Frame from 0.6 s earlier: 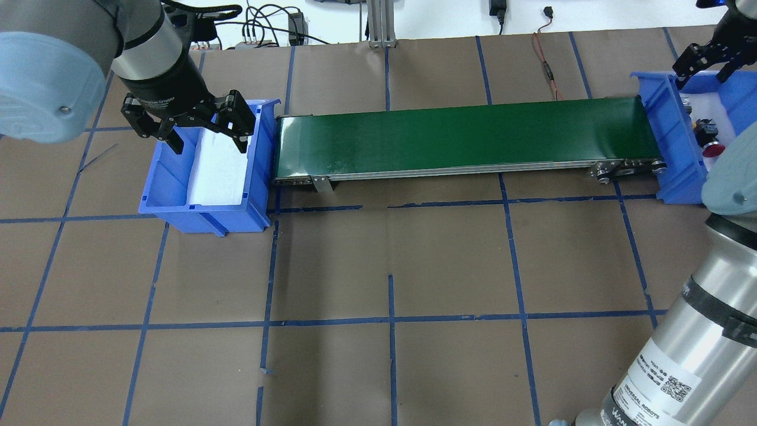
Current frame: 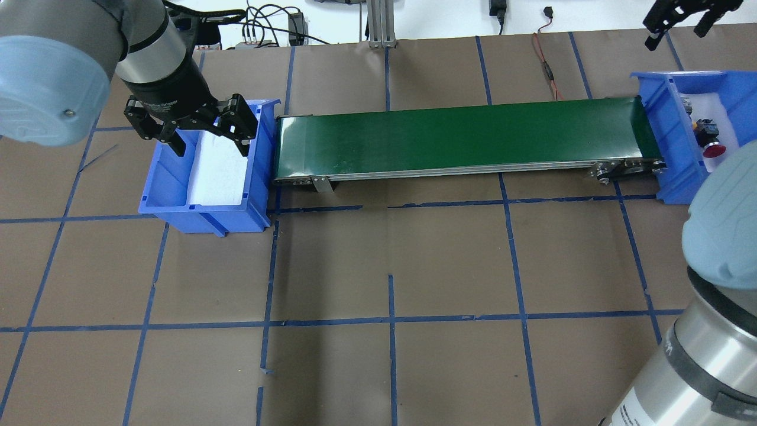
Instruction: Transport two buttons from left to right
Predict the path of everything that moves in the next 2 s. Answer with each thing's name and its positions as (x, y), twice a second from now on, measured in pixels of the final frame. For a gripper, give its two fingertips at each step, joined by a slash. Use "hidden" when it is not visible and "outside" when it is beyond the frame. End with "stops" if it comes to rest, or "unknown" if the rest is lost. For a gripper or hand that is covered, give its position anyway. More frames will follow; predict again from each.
robot's right gripper: (658, 43)/(704, 30) (575, 56)/(626, 40) (510, 113)/(565, 94) (483, 129)/(543, 117) (485, 114)/(545, 106)

